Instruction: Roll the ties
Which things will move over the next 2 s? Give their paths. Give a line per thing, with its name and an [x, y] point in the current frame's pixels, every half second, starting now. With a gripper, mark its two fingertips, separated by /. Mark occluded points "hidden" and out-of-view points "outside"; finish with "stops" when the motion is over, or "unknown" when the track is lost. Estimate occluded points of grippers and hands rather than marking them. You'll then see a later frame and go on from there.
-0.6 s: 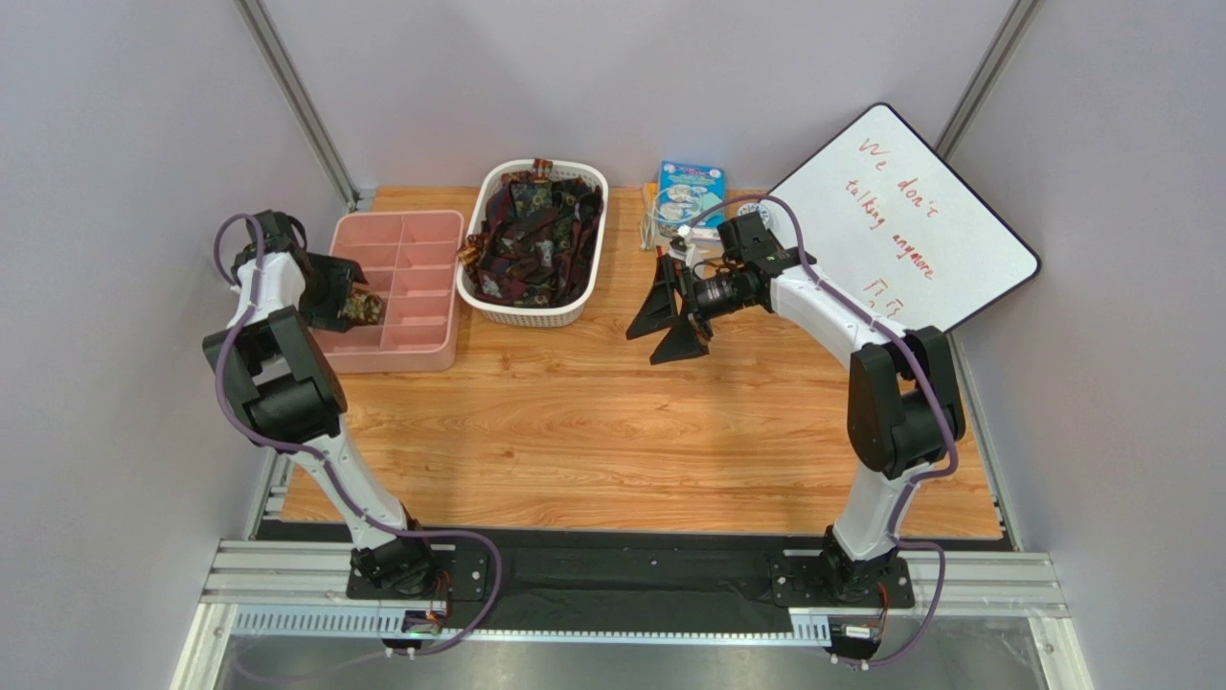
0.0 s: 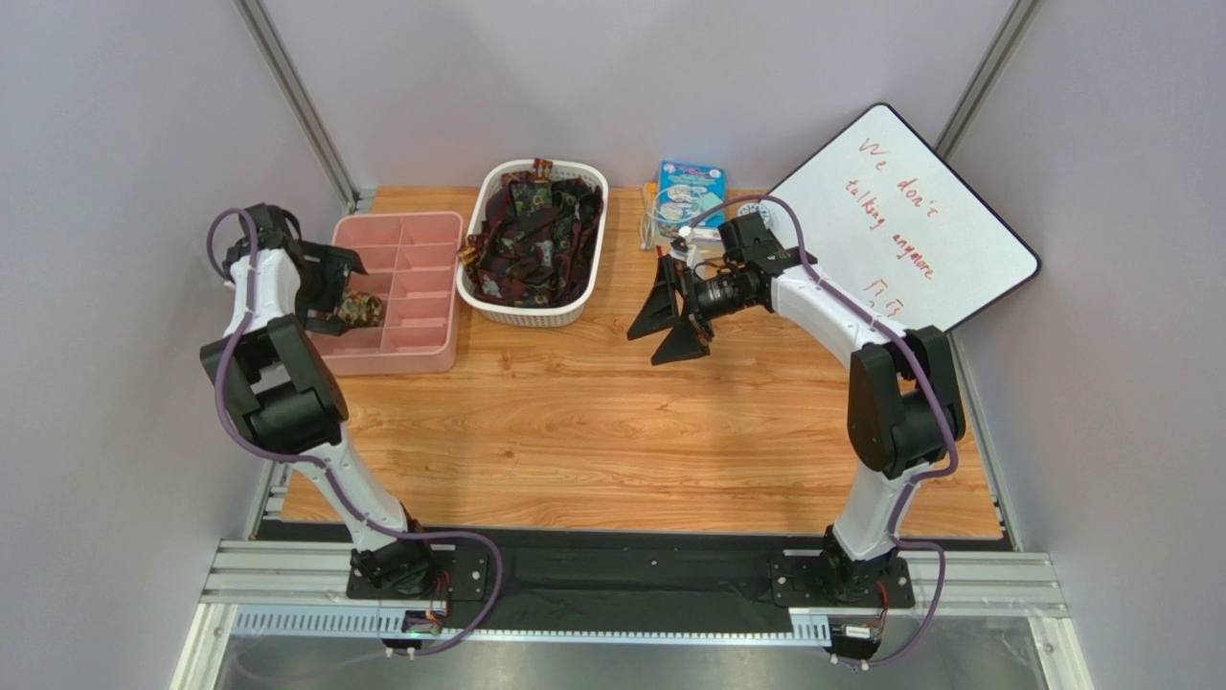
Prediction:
robot's left gripper: [353, 324]/[363, 277] [348, 317]/[360, 271] [345, 294]/[349, 281] [349, 308]/[351, 305] [339, 265]/[374, 229]
robot's right gripper: [629, 336]/[651, 360] [629, 336]/[651, 360] [629, 336]/[651, 360] [629, 337]/[651, 361] [655, 306]/[678, 325]

